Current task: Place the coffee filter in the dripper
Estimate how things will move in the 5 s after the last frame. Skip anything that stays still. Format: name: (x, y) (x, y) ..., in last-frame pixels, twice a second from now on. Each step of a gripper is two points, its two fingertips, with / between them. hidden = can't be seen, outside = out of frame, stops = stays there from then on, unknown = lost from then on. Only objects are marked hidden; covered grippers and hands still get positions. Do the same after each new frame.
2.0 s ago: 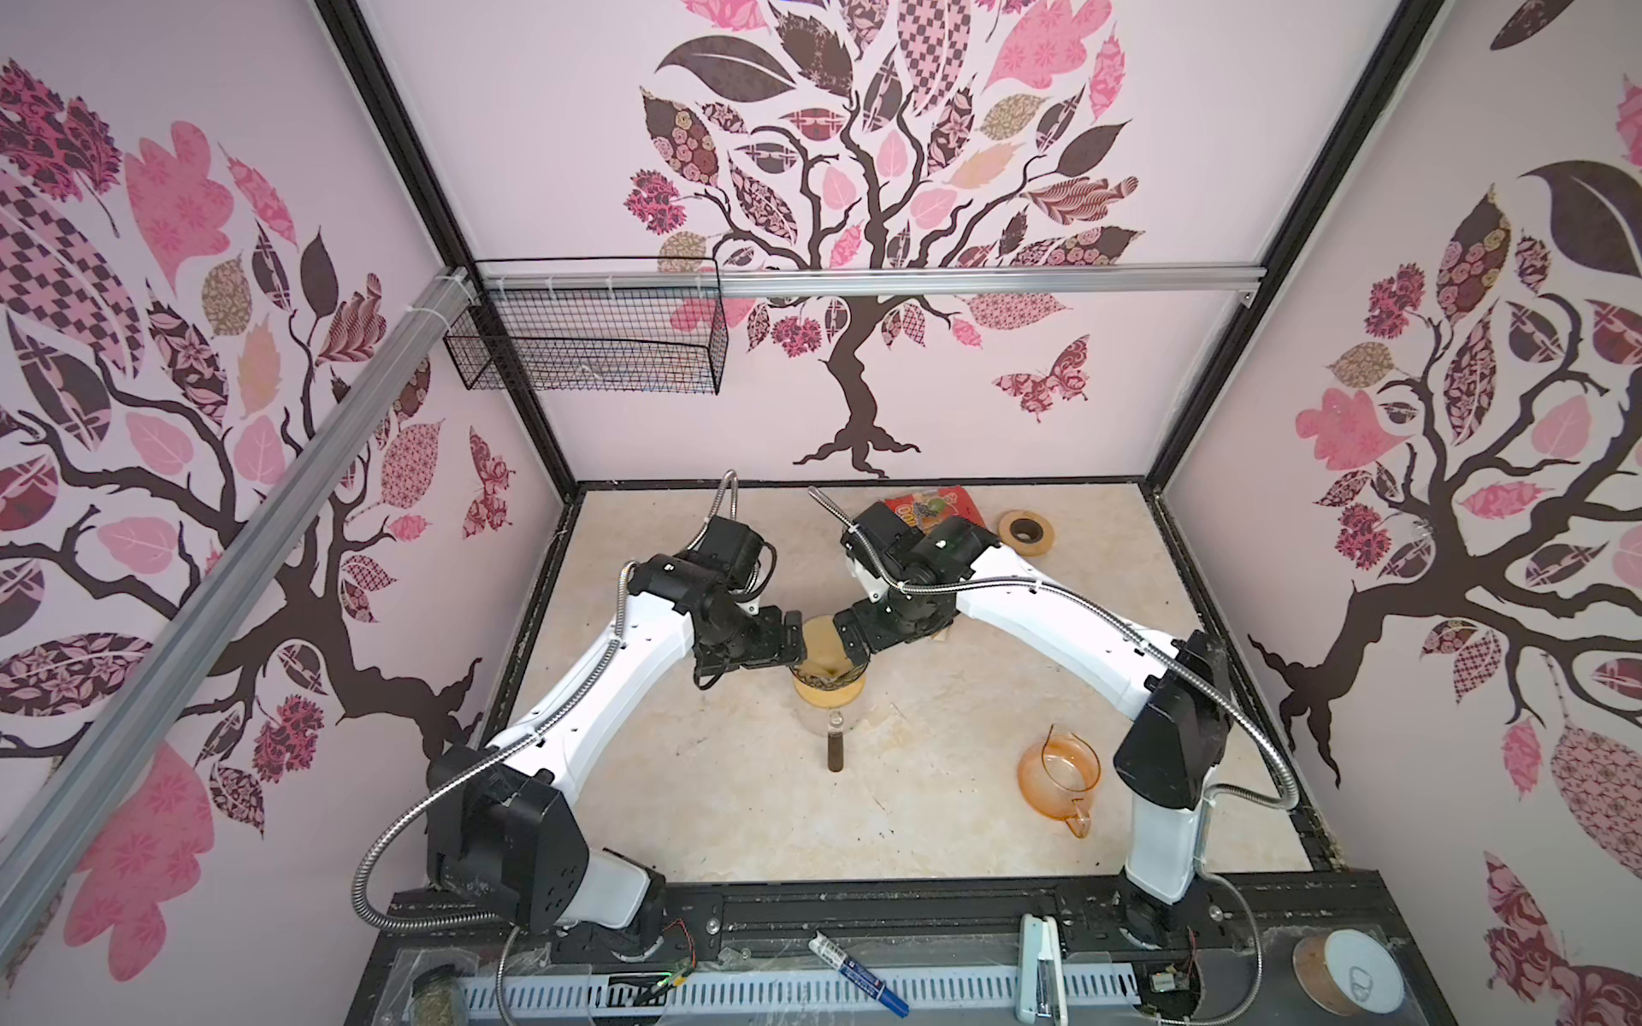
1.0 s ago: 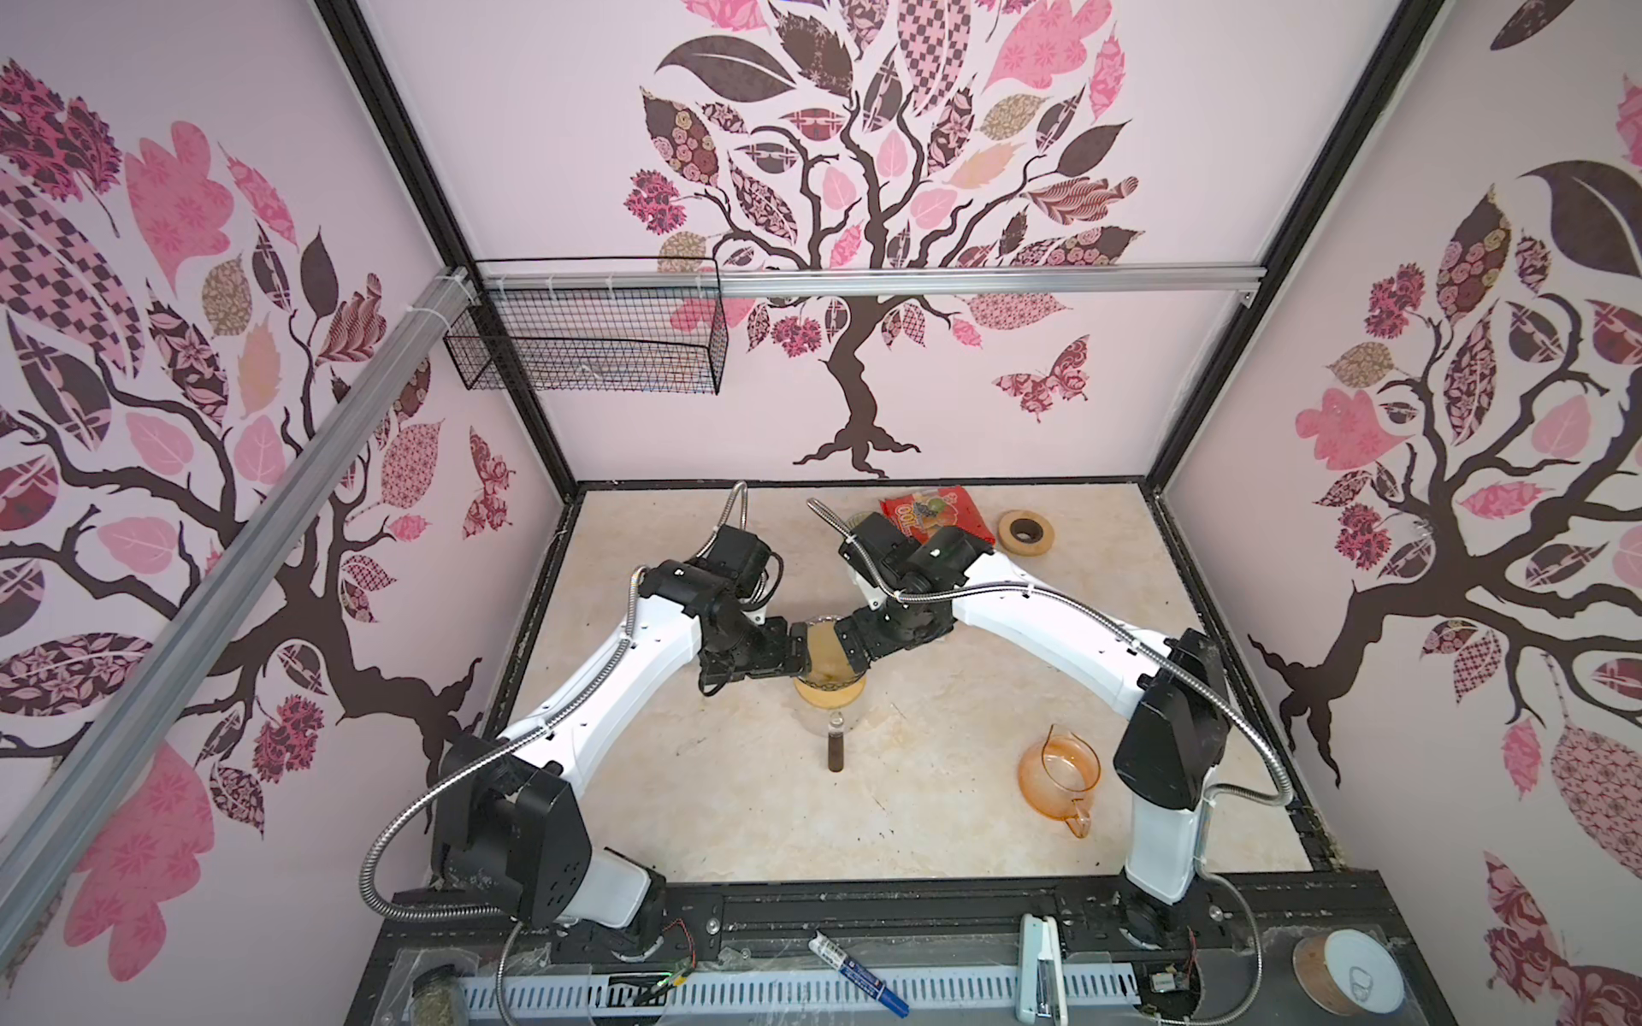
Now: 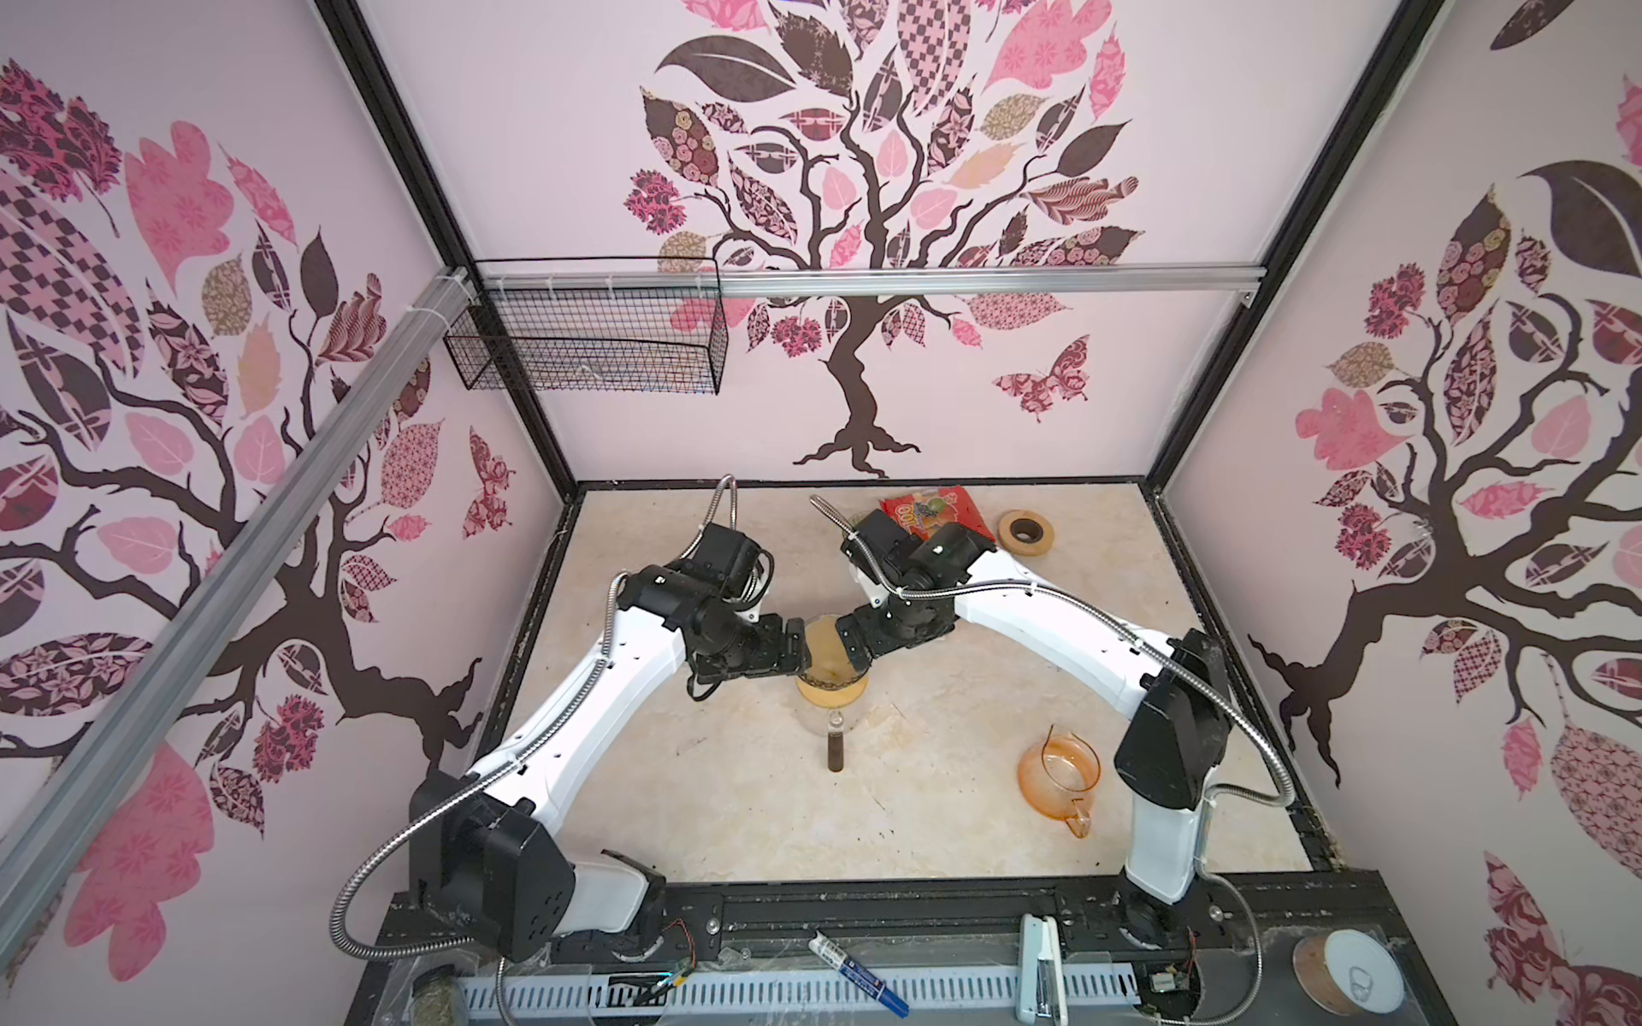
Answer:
orange glass pitcher: (1057, 777) (1057, 777) (1057, 777) (1057, 777) (1057, 777) (1057, 777) (1057, 777) (1057, 777) (1044, 777) (1019, 765) (982, 743)
left gripper: (806, 667)/(803, 636) (806, 667)/(803, 636) (806, 659)/(806, 631) (819, 639)/(818, 621) (829, 626)/(826, 610) (831, 626)/(829, 610) (831, 626)/(829, 610) (829, 626)/(829, 610) (829, 626)/(829, 610) (829, 624)/(829, 610) (820, 615)/(821, 602)
right gripper: (844, 646)/(857, 667) (844, 636)/(857, 657) (865, 595)/(877, 616) (935, 589)/(948, 607) (1034, 610)/(1052, 621) (1036, 667)/(1057, 680) (1034, 685)/(1083, 716) (1036, 721)/(1085, 757) (1017, 734)/(1070, 769) (993, 728)/(1047, 762) (964, 700)/(1018, 734)

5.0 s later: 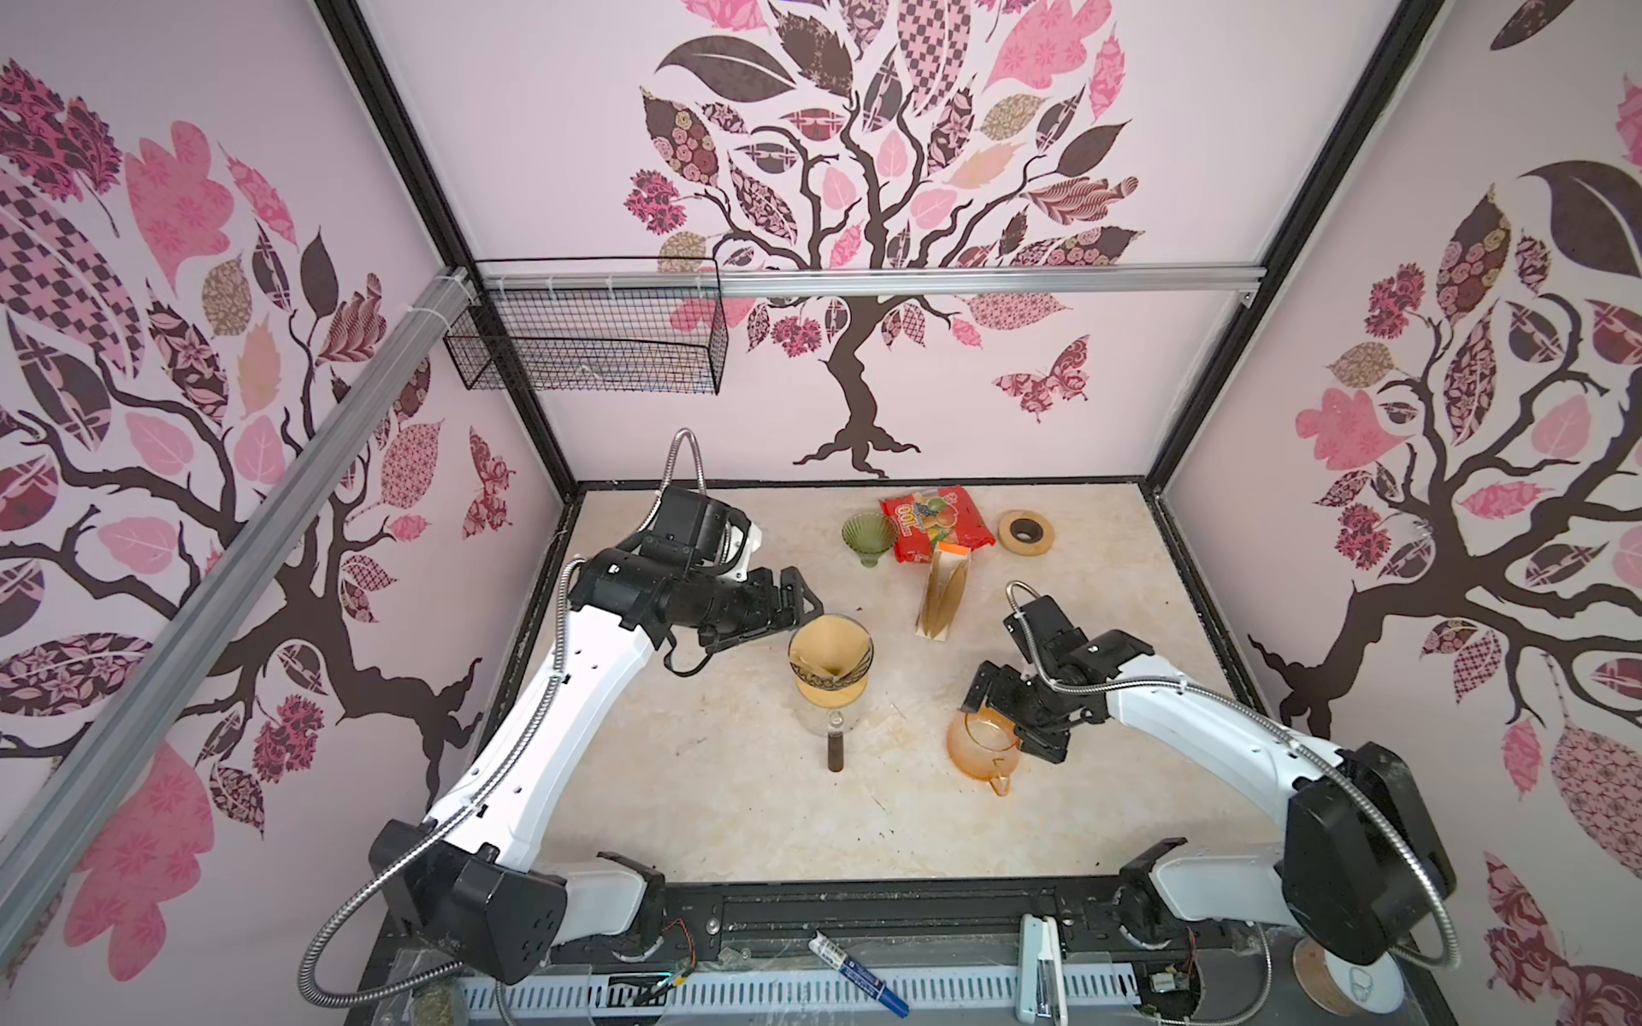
left gripper: (821, 616)/(821, 603) (813, 610)/(818, 598) (777, 603)/(826, 567) (765, 594)/(805, 546) (751, 594)/(787, 544) (740, 600)/(783, 556) (744, 588)/(787, 545) (749, 587)/(790, 544) (754, 592)/(795, 549) stops
right gripper: (965, 703)/(1019, 736) (957, 667)/(1008, 698) (960, 608)/(990, 621) (970, 597)/(996, 619) (994, 564)/(1018, 588) (1010, 514)/(1033, 542) (1052, 515)/(1087, 563) (1045, 530)/(1062, 574) (1039, 530)/(1055, 570) (1034, 529)/(1049, 564) (1031, 528)/(1047, 557)

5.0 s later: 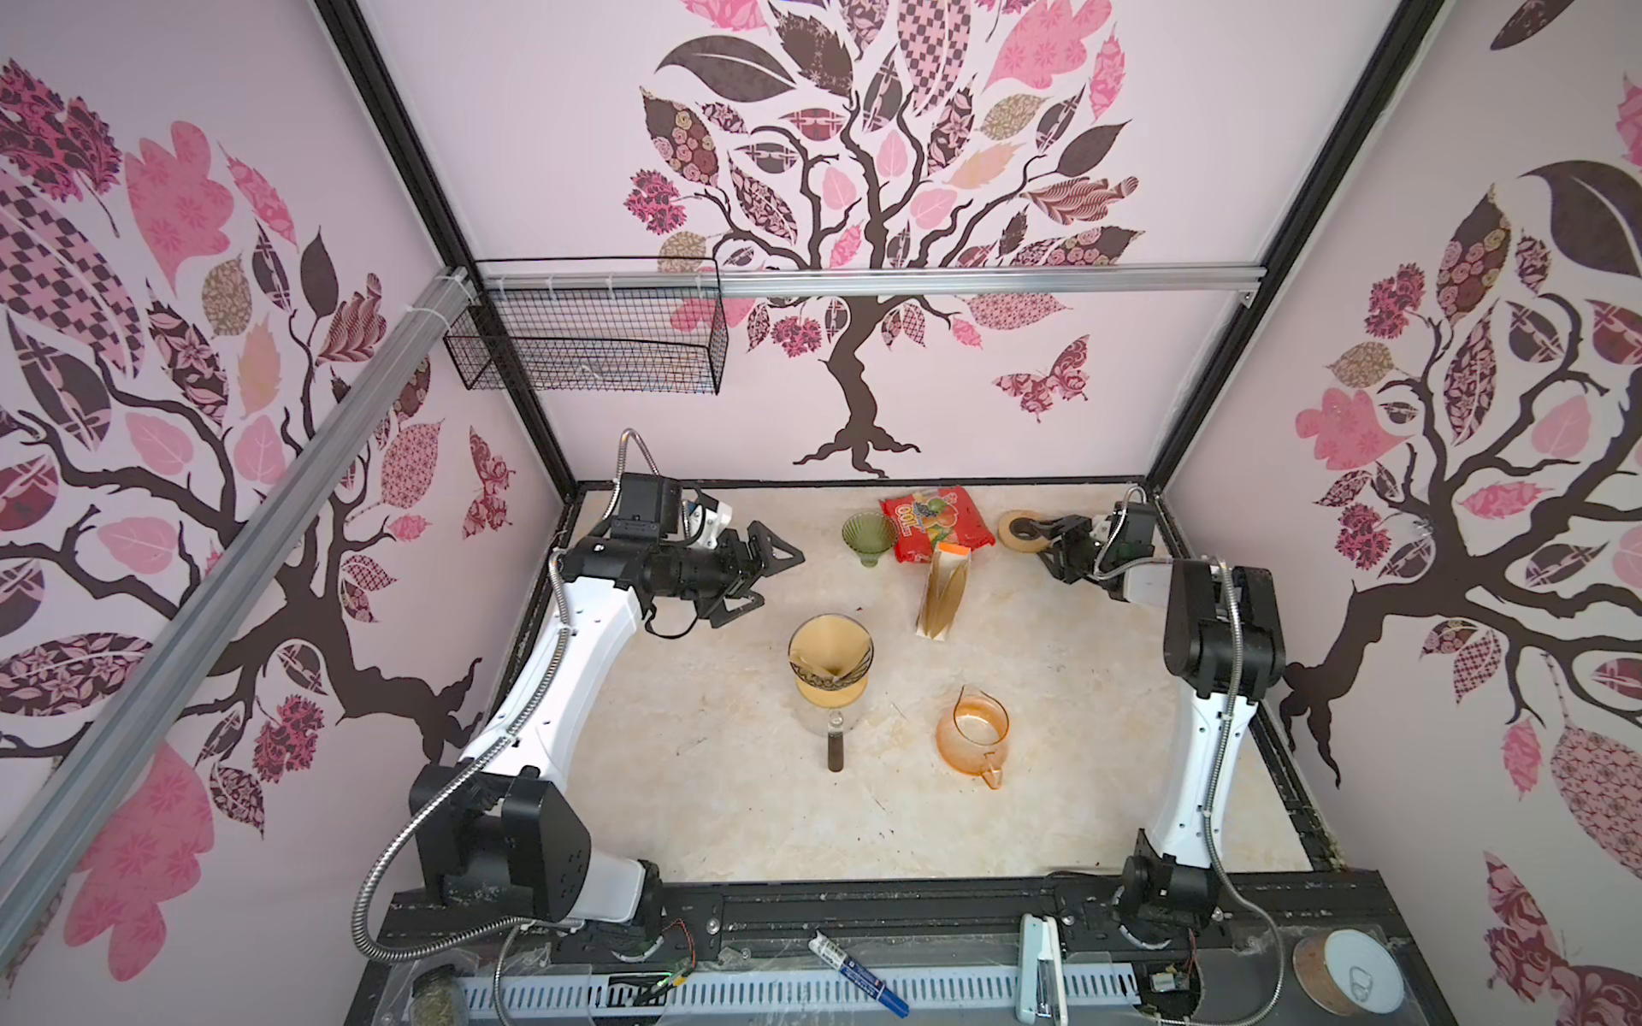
wooden ring holder: (1024, 531) (1024, 528) (1024, 526) (1029, 526) (1049, 503) (1067, 510) (1018, 611) (993, 670) (981, 702) stops
left gripper: (765, 600)/(803, 557) (765, 600)/(804, 557) (765, 600)/(806, 557) (759, 616)/(811, 582) (765, 626)/(813, 593) (821, 626)/(872, 595) (866, 628)/(917, 608) (882, 632)/(933, 614) stops
right gripper: (1031, 528)/(1047, 557) (1034, 528)/(1047, 551) (1036, 528)/(1047, 546) (1042, 531)/(1052, 546) (1062, 505)/(1072, 523) (1080, 513)/(1090, 528) (1033, 611)/(1043, 625) (1008, 669)/(1019, 681) (997, 699)/(1007, 710) stops

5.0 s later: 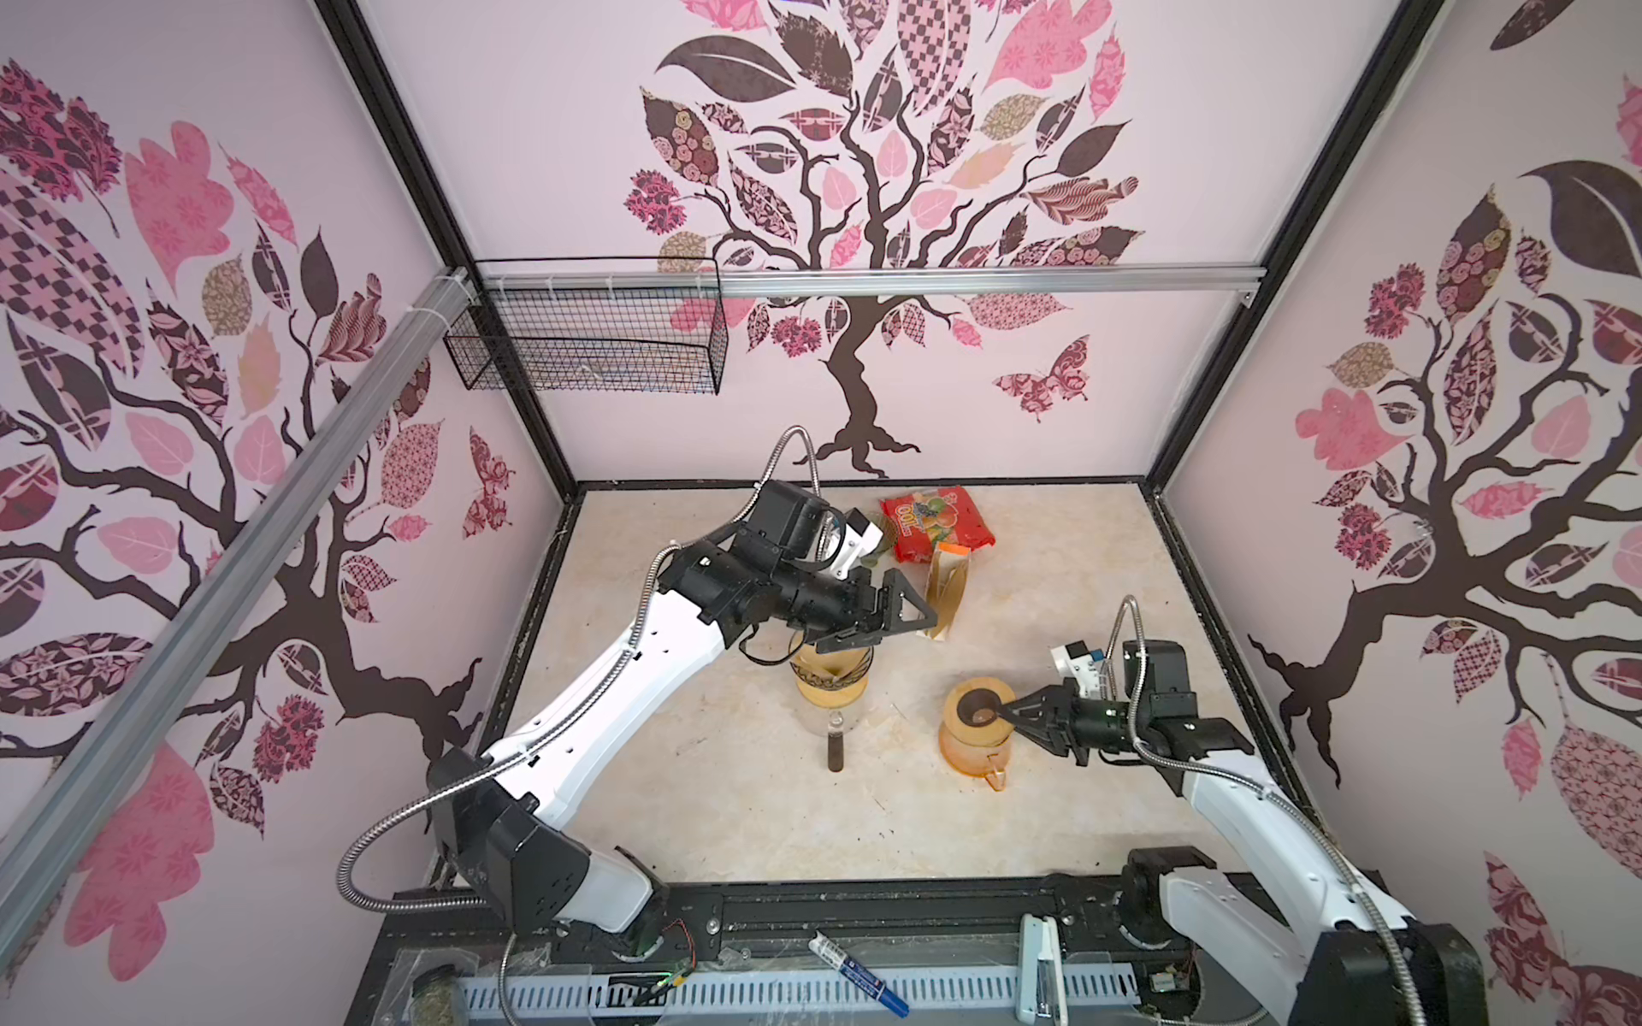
left gripper: (885, 636)/(936, 618) (885, 636)/(936, 618) (883, 636)/(935, 618) (881, 636)/(932, 618) (877, 636)/(930, 618) (868, 629)/(921, 610) (841, 602)/(891, 576) (806, 561)/(852, 523) (810, 538)/(846, 507) (829, 547)/(853, 525) (839, 549)/(856, 532)
right gripper: (995, 708)/(1006, 718) (998, 711)/(1013, 731) (1004, 707)/(1021, 729) (1006, 702)/(1028, 732) (1000, 691)/(1033, 731) (983, 681)/(1022, 724) (974, 664)/(1018, 707) (990, 619)/(1032, 659) (1023, 601)/(1065, 636) (1029, 607)/(1065, 637) (1029, 614)/(1065, 642)

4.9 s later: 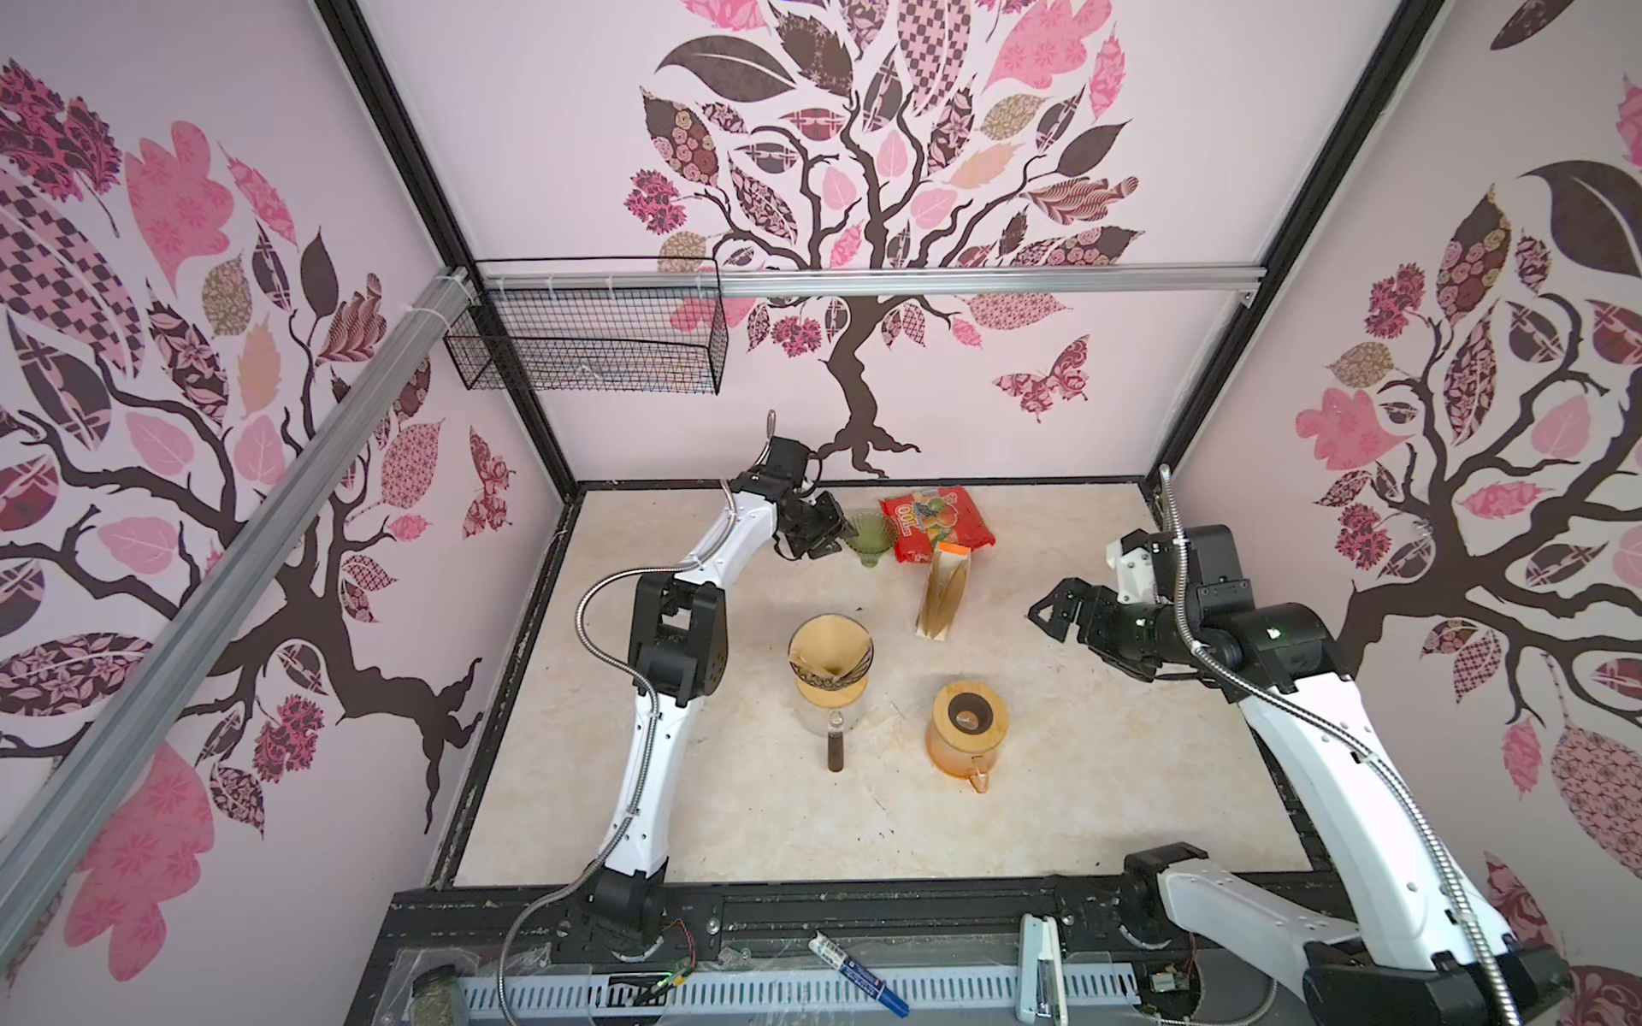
green glass dripper: (867, 534) (867, 534) (867, 534) (863, 531) (820, 499) (802, 506) (888, 583) (971, 674) (992, 704) stops
left gripper: (839, 549)/(857, 531) (842, 549)/(854, 536) (844, 546)/(854, 536) (840, 544)/(848, 534) (796, 520)/(804, 510) (776, 530)/(784, 518) (857, 598)/(863, 586) (940, 677)/(948, 666) (962, 703)/(973, 693) stops
right gripper: (1029, 613)/(1065, 641) (1031, 616)/(1065, 644) (1031, 616)/(1065, 644) (1031, 616)/(1065, 644) (1033, 614)/(1066, 643) (1043, 608)/(1075, 640) (1052, 605)/(1081, 642) (1066, 612)/(1091, 654) (1063, 643)/(1091, 683) (1049, 678)/(1084, 718) (1036, 686)/(1072, 723)

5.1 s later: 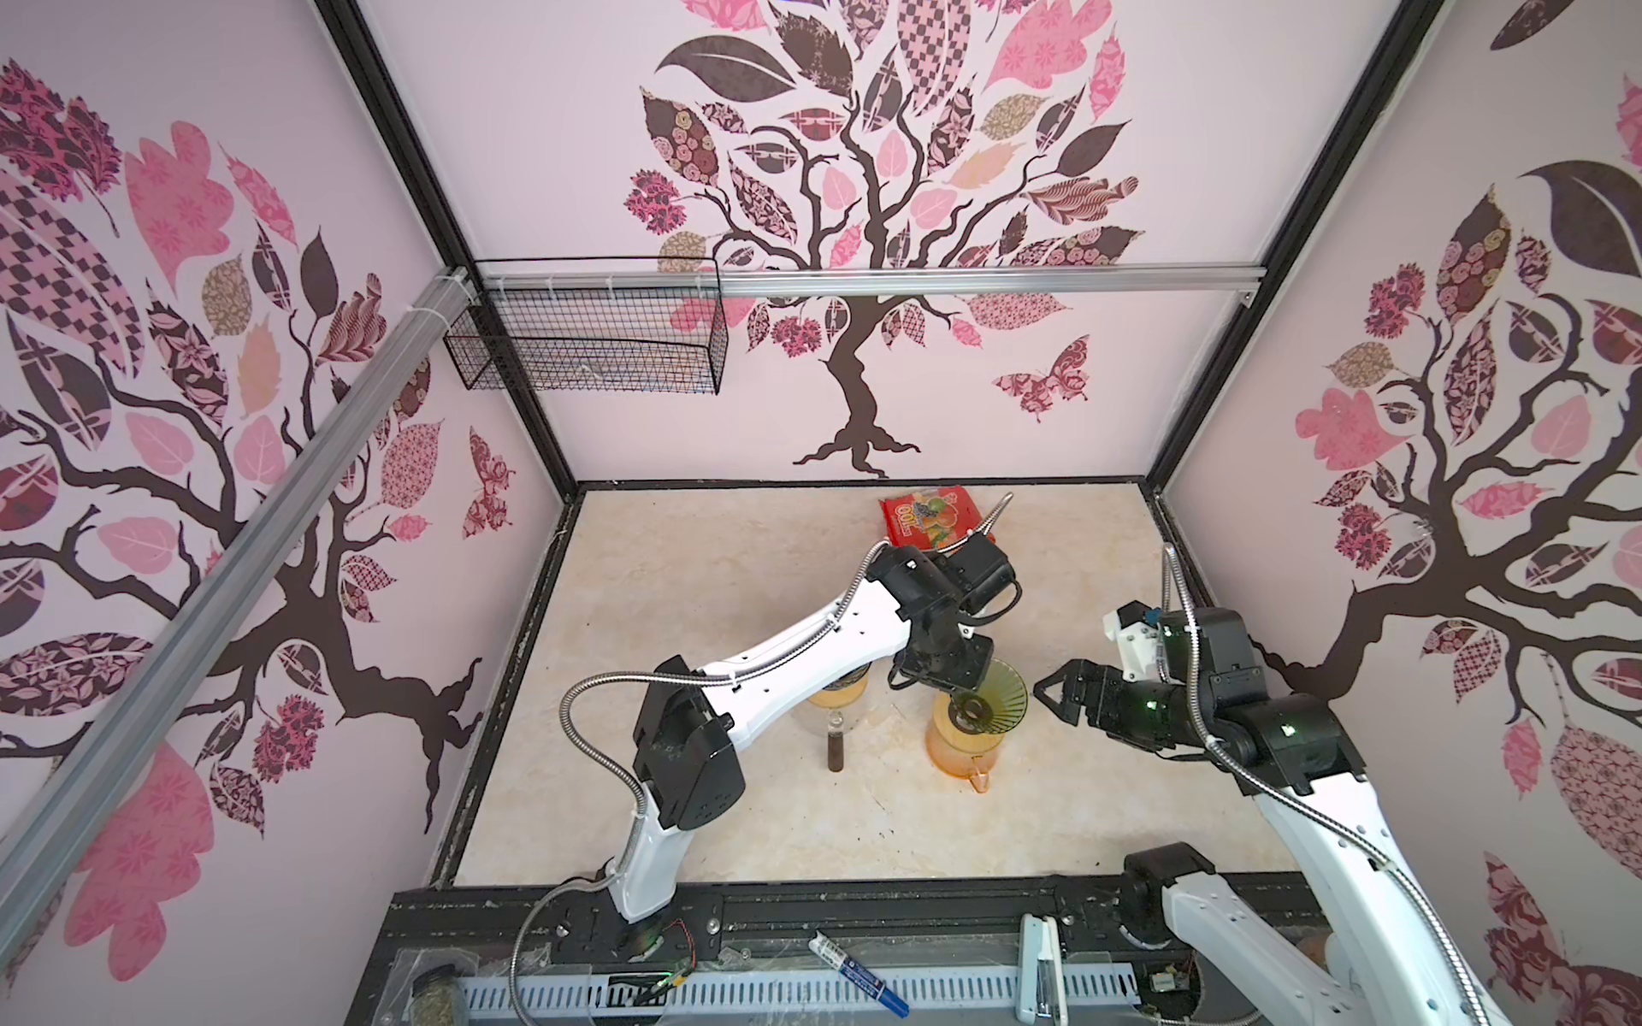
right gripper: (1034, 687)/(1070, 723) (1029, 690)/(1067, 723) (1021, 695)/(1054, 721) (1010, 695)/(1032, 713) (1006, 695)/(1019, 708) stops

